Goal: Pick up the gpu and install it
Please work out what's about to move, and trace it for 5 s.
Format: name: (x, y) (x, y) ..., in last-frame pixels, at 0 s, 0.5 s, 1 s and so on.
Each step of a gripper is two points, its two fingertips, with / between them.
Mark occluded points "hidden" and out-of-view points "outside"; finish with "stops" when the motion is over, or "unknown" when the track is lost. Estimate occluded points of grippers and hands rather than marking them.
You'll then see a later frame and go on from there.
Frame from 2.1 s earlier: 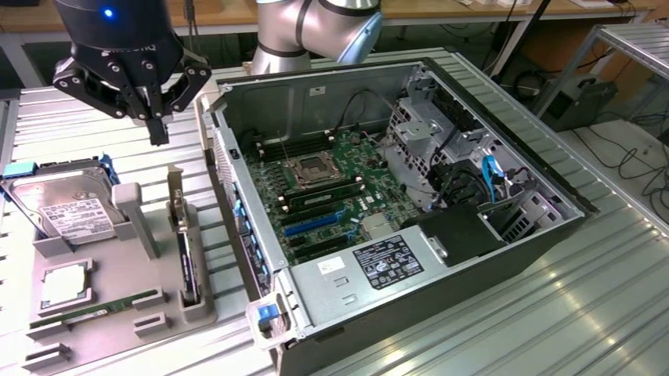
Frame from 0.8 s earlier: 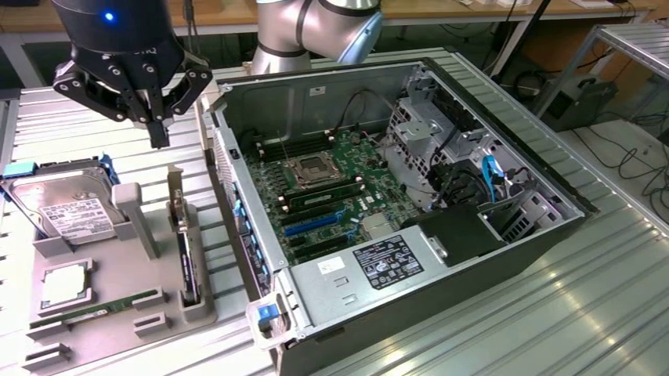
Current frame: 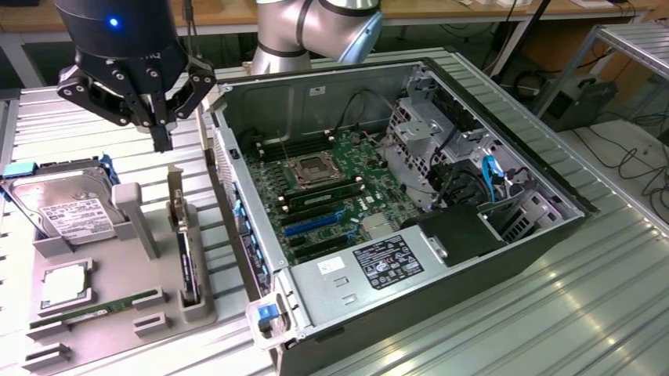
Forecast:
gripper: (165, 145)/(165, 145) (168, 149)/(168, 149) (170, 152)/(169, 152) (171, 155)/(170, 155) (173, 158)/(172, 158) (183, 180)/(182, 180) (199, 194)/(173, 199) (200, 198)/(165, 205) (200, 200)/(166, 207) stops

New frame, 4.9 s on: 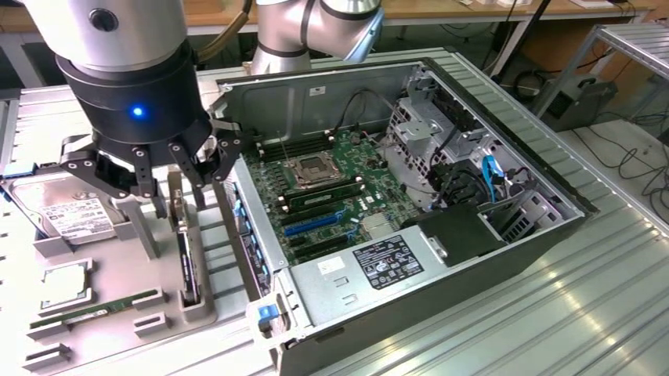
gripper: (200, 204)/(166, 211) (200, 207)/(166, 214) (201, 210)/(167, 216) (201, 212)/(167, 218) (201, 215)/(168, 222) (202, 217)/(169, 224) (202, 219)/(170, 226) (202, 221)/(170, 228) stops

